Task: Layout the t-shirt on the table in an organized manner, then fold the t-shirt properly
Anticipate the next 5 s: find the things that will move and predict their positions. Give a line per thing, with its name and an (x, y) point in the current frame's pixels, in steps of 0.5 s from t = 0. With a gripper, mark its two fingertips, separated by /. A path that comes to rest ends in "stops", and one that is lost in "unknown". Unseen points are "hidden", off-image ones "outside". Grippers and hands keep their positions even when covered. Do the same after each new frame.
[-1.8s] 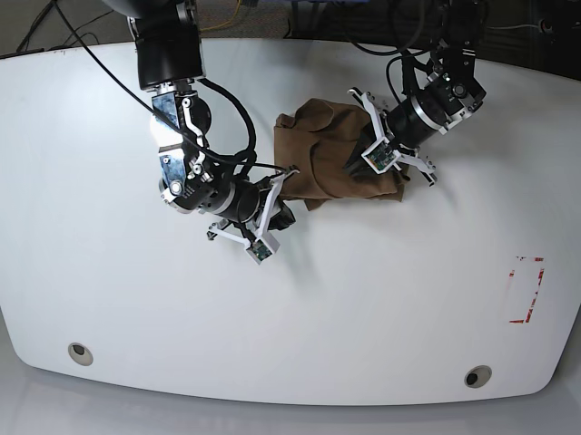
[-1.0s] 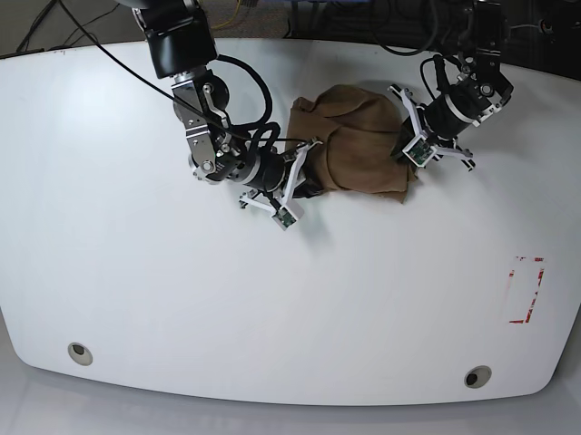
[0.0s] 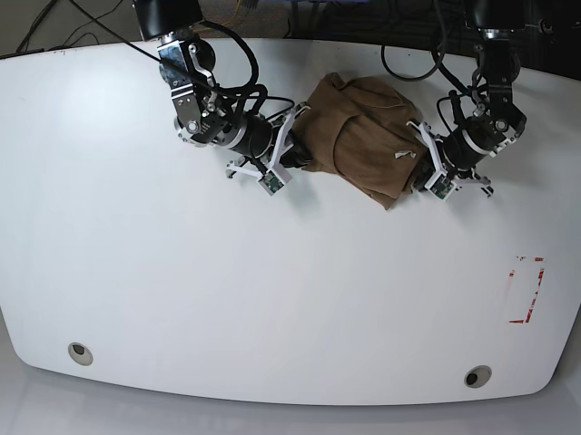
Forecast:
brown t-shirt: (360, 137) (359, 136) (359, 136) (364, 142) (373, 152) (381, 163) (385, 167) stops
robot's left gripper: (418, 189)/(417, 187) (421, 231)/(419, 229) (401, 191)/(400, 190) (391, 151)/(389, 149) (397, 148)/(395, 146) (404, 182)/(402, 180) (407, 224)/(406, 222) (393, 215)/(391, 214) (375, 211)/(373, 210) (365, 208)/(362, 207) (349, 191)/(347, 190)
robot's right gripper: (307, 166)/(304, 167) (305, 182)/(303, 184) (312, 208)/(309, 210) (309, 207)/(307, 208) (312, 166)/(309, 168) (304, 140)/(302, 142) (307, 143)/(305, 145) (295, 164)/(292, 166) (285, 176)/(283, 178) stops

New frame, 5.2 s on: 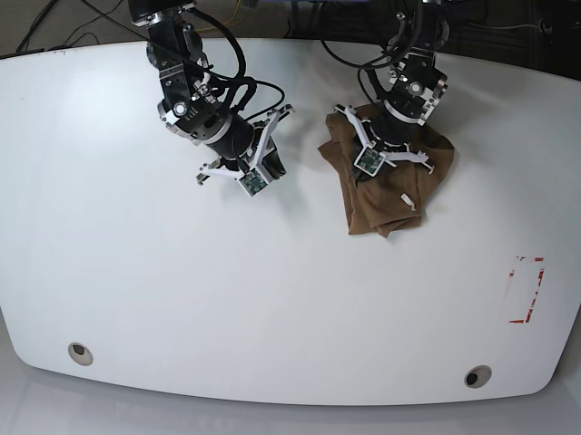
brown t-shirt: (388, 166) (418, 168) (471, 159) (510, 153) (510, 153) (516, 154) (541, 156) (559, 157) stops
robot's left gripper: (359, 182)/(357, 181) (397, 180)/(395, 179) (447, 172)/(445, 171) (481, 179)/(479, 178) (430, 178)/(428, 177) (444, 158)/(442, 157) (494, 156)/(492, 155) (538, 143)/(536, 142) (519, 157)/(517, 157) (499, 193)/(497, 193) (510, 185)/(508, 184)
robot's right gripper: (281, 177)/(278, 179) (282, 174)/(279, 176) (283, 165)/(280, 167) (284, 163)/(281, 165) (284, 164)/(281, 166) (284, 164)/(281, 166) (285, 159)/(282, 161) stops

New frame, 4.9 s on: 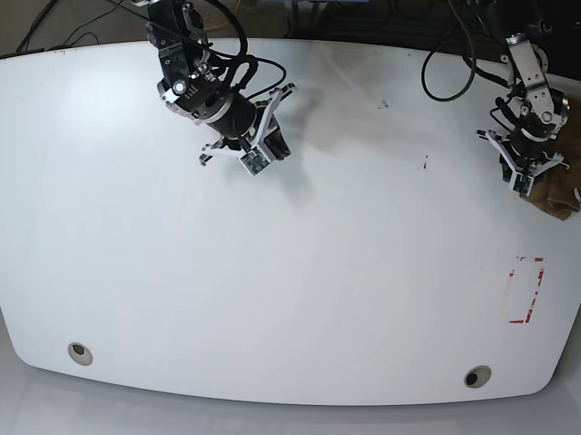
robot's left gripper: (508, 185)/(506, 185) (542, 185)/(540, 185) (557, 183)/(556, 183) (527, 200)/(525, 199) (440, 210)/(438, 209) (401, 181)/(399, 180) (409, 146)/(406, 145) (412, 86)/(410, 85) (434, 61)/(432, 61) (431, 31)/(429, 31) (418, 6)/(416, 6)
robot's right gripper: (285, 158)/(282, 160) (285, 157)/(282, 159) (285, 157)/(282, 159) (281, 167)/(278, 169) (245, 196)/(241, 198) (186, 185)/(183, 186) (156, 157)/(153, 158) (165, 100)/(162, 101) (169, 51)/(168, 51) (174, 15)/(173, 16) outside

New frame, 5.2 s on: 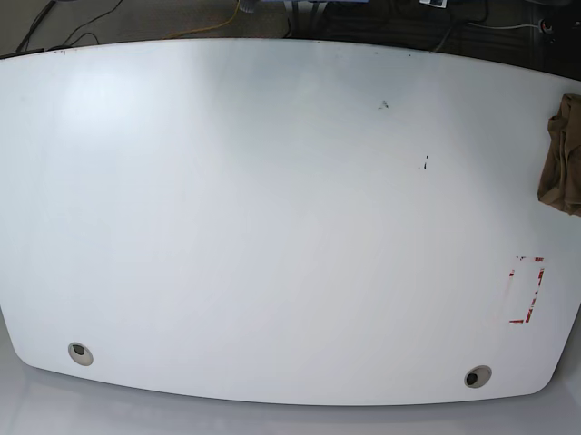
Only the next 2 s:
robot's left gripper: (403, 4)/(401, 4) outside (379, 5)/(377, 5) (390, 10)/(388, 10) (395, 10)/(393, 10)
robot's right gripper: outside outside outside outside (219, 6)/(219, 6)

